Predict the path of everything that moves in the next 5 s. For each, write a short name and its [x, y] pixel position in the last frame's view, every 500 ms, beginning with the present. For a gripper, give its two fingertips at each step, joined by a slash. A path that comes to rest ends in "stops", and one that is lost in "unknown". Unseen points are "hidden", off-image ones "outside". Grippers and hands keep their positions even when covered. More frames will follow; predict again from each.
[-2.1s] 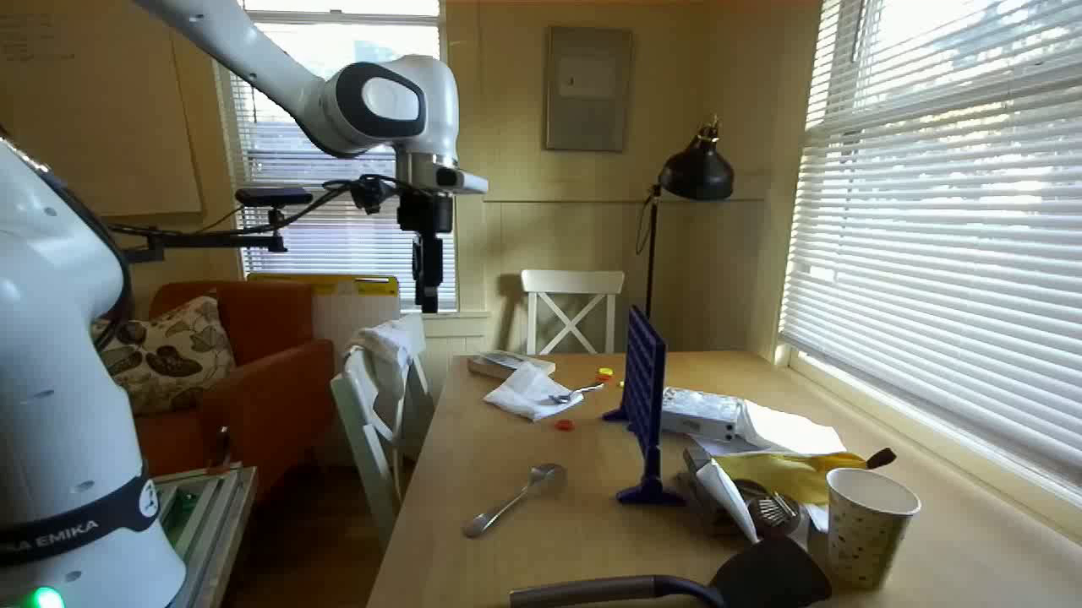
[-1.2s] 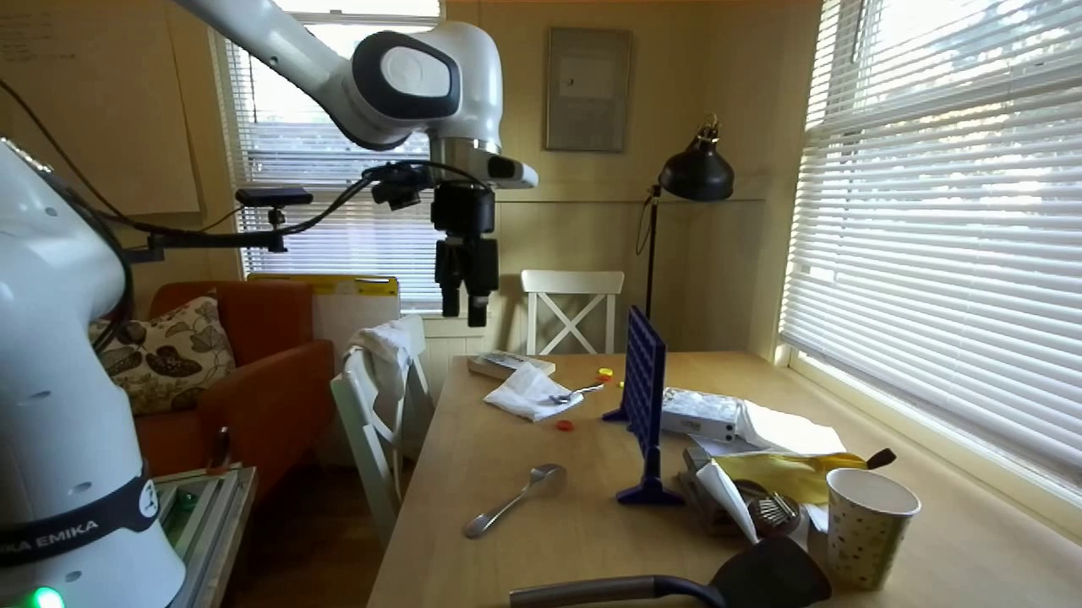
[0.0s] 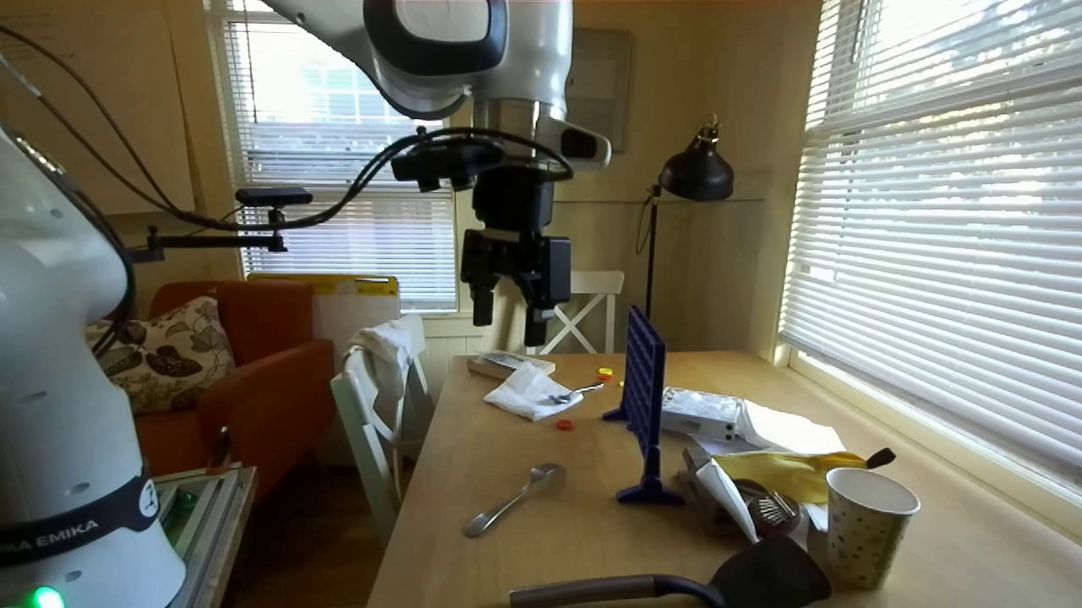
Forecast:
gripper: [536, 345]/[487, 327] [605, 334]/[533, 328] [727, 298]/[631, 309] [852, 362]/[745, 374] [874, 374]/[766, 386] [878, 420]/[779, 426] [875, 474]/[790, 474] [881, 523]/[812, 517] [893, 484]/[822, 484] [861, 517]/[805, 513] [837, 530]/[825, 529]

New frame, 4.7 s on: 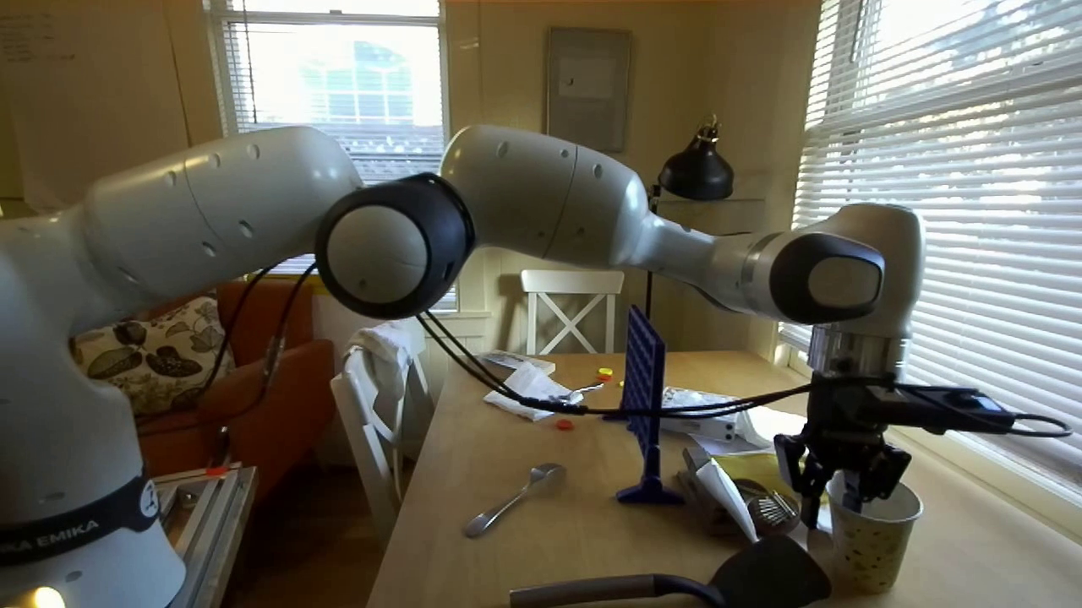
dotted paper cup: [871, 532] [868, 535] [834, 459] [783, 405] [764, 379] [763, 373] [744, 360] [710, 332] [681, 305] [691, 289] [633, 231]
gripper: [850, 529]/[809, 526] [839, 523]/[834, 523] [844, 446]/[840, 446] [755, 386]/[752, 385] [755, 355]/[751, 354] [740, 357]/[736, 356] [742, 351]/[738, 350] [698, 315]/[695, 314] [657, 289]/[654, 288] [668, 284]/[665, 284] [640, 202]/[638, 203]

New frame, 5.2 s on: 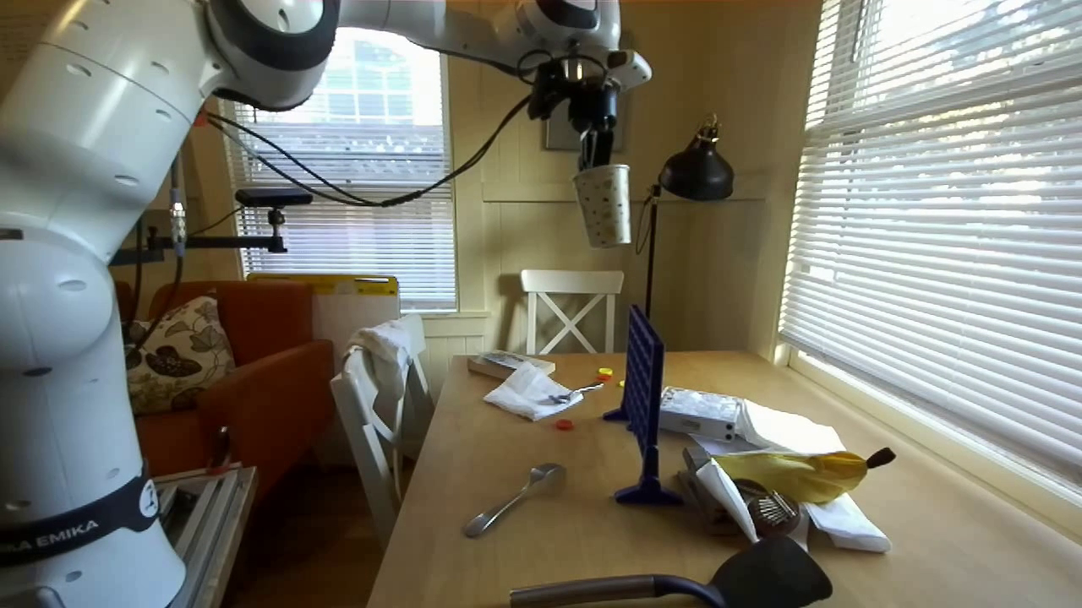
dotted paper cup: [604, 204] [513, 236] [461, 276] [453, 297] [446, 343] [444, 386] [517, 380] [567, 366] [545, 381] [565, 378] [575, 354]
gripper: [598, 202]/[597, 203] [509, 229]/[509, 229] [453, 272]/[451, 271] [450, 286]/[448, 286] [434, 342]/[432, 341] [426, 366]/[423, 366] [497, 363]/[493, 363] [544, 355]/[540, 354] [512, 367]/[508, 365] [559, 360]/[556, 358] [554, 328]/[552, 326]

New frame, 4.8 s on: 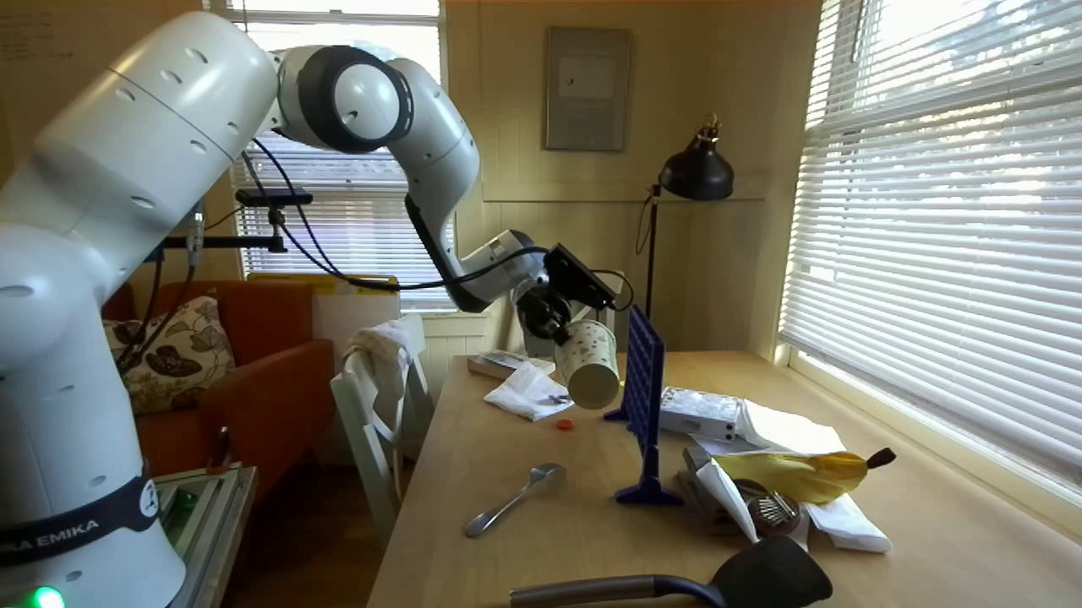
dotted paper cup: [588, 363] [557, 340] [564, 326] [560, 310] [495, 305] [497, 309] [510, 315] [537, 324] [595, 337] [596, 332] [608, 337]
gripper: [570, 341]/[567, 339] [540, 321]/[538, 318] [547, 305]/[544, 302] [542, 289]/[539, 287] [483, 279]/[480, 277] [459, 282]/[456, 280] [480, 290]/[477, 289] [518, 308]/[515, 307] [585, 330]/[583, 330] [580, 318]/[579, 318] [599, 338]/[598, 339]

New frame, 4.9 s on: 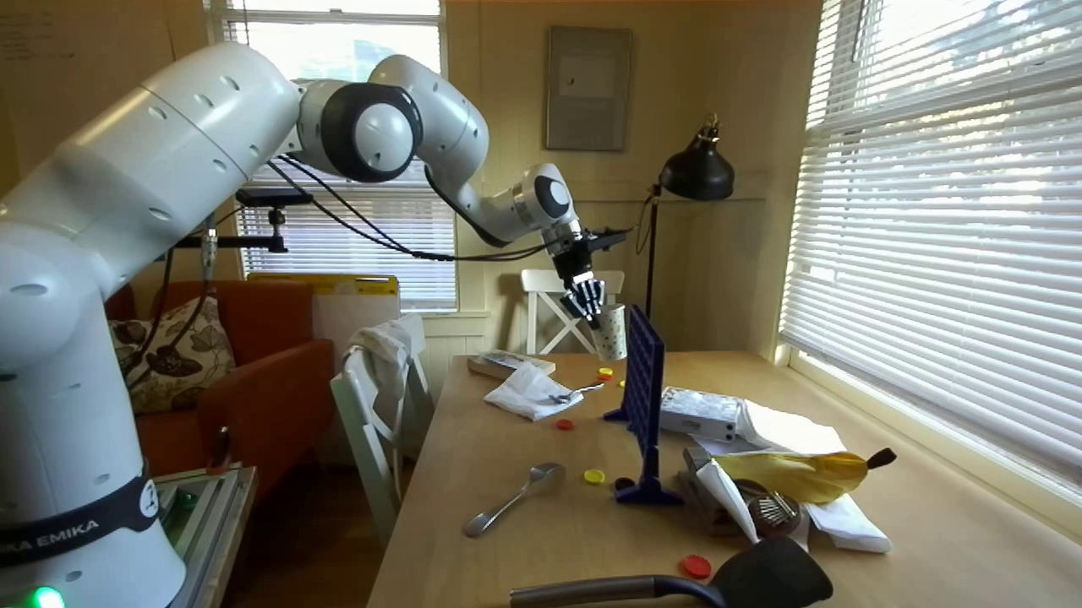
dotted paper cup: [609, 333] [605, 348] [602, 363] [612, 374] stops
gripper: [598, 327]/[597, 328] [596, 352]/[595, 352] [594, 357]/[593, 357] [607, 366]/[606, 367] [616, 367]/[609, 374] [601, 332]/[593, 337] [581, 308]/[562, 306] [586, 307]/[551, 308] [586, 306]/[547, 308] [535, 322]/[493, 328] [467, 329]/[430, 339]

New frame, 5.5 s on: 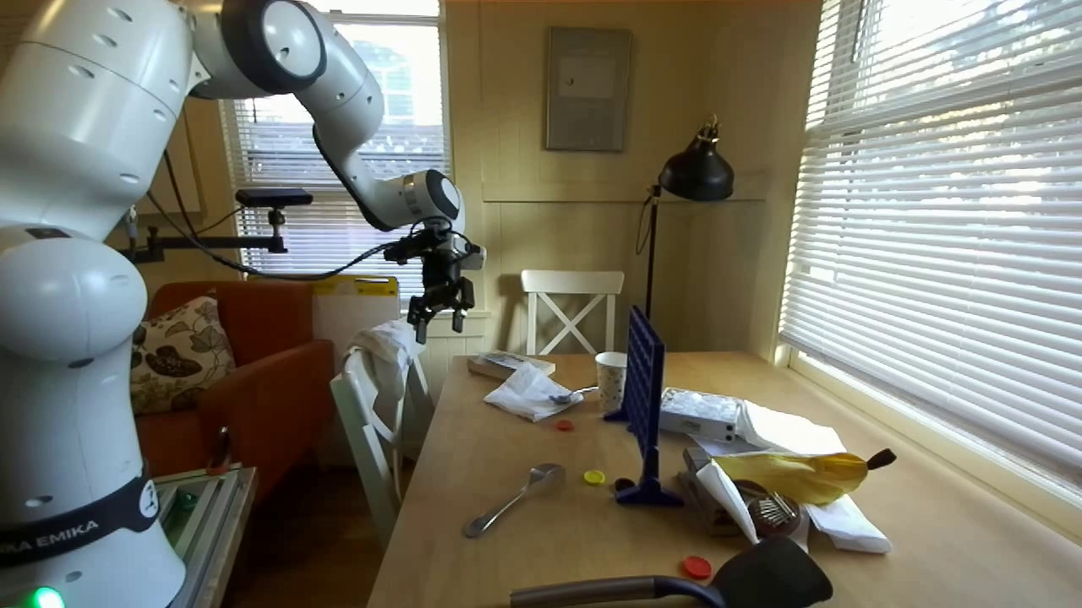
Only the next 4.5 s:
gripper: [458, 330]/[424, 341] [483, 345]/[455, 350] [481, 380]/[461, 373] [498, 384]/[486, 371] [549, 400]/[547, 376] [587, 460]/[592, 430] [589, 473]/[596, 443] [592, 470]/[594, 443] [592, 476]/[593, 449] [596, 481]/[596, 452]

